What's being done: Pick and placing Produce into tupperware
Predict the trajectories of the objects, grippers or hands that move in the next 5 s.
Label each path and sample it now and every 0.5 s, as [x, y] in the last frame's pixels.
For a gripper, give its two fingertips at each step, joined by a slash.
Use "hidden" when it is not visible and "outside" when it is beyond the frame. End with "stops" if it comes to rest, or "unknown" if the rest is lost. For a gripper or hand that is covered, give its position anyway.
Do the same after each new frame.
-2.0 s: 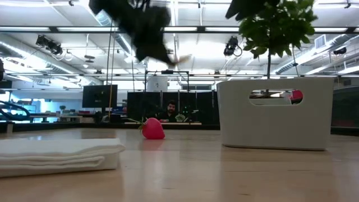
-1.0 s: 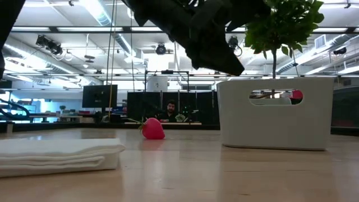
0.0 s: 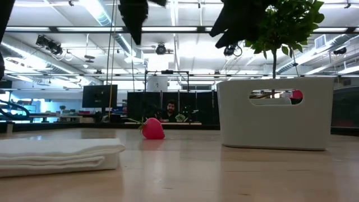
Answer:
red strawberry: [152, 129] [152, 129] [152, 129] [152, 129] [155, 129] [164, 130] [161, 124] [146, 117] [138, 122] [129, 126] [129, 126]
robot's left gripper: [140, 46]/[139, 49] outside outside outside outside outside stops
robot's right gripper: [211, 35]/[216, 46] [186, 43]/[187, 55] [134, 77]/[135, 79] [130, 116]/[131, 113] [135, 122]/[135, 117] [134, 136]/[135, 130] [137, 134]/[137, 134] [134, 87]/[134, 87] [159, 58]/[159, 59] [138, 100]/[142, 99] [124, 123]/[126, 115]

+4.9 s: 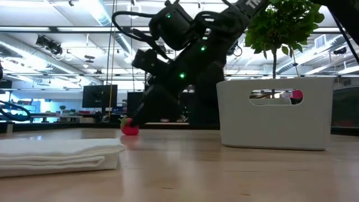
red strawberry: [129, 126] [129, 126] [129, 126] [129, 126] [129, 126] [130, 126] [132, 126] [156, 126] [162, 126] [167, 126] [167, 126]
robot's right gripper: [129, 124]/[131, 116] [120, 121]/[123, 111] [113, 110]/[116, 103] [95, 103]/[100, 96] [102, 123]/[105, 116] [112, 136]/[112, 128] [113, 130]/[116, 122] [122, 132]/[128, 123] [130, 130]/[135, 120] [142, 112]/[151, 106] [161, 128]/[169, 120]

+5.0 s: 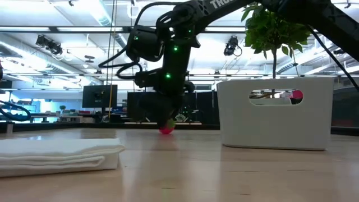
red strawberry: [167, 126] [165, 126] [165, 126] [165, 126] [165, 126] [165, 126] [165, 126] [163, 126] [163, 126] [167, 72] [234, 71]
robot's right gripper: [161, 128]/[169, 120] [170, 130]/[178, 122] [171, 130]/[178, 122] [179, 131]/[182, 122] [189, 131]/[188, 122] [186, 127]/[185, 118] [176, 129]/[177, 121] [177, 128]/[177, 123] [177, 128]/[177, 128] [179, 77]/[179, 77] [244, 52]/[244, 52]

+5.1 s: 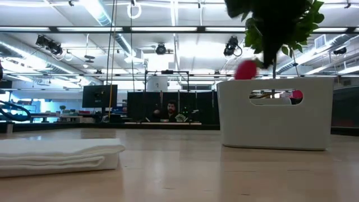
robot's left gripper: outside outside outside outside outside outside [86, 17]/[80, 7] [93, 24]/[87, 15] [94, 36]/[89, 28] [94, 41]/[89, 35] [93, 55]/[88, 49]
robot's right gripper: [262, 66]/[262, 66] [265, 83]/[265, 82] [272, 19]/[271, 19] outside outside/[275, 1] [252, 50]/[251, 56] [268, 47]/[267, 54] [269, 62]/[269, 67] [271, 77]/[272, 83] stops

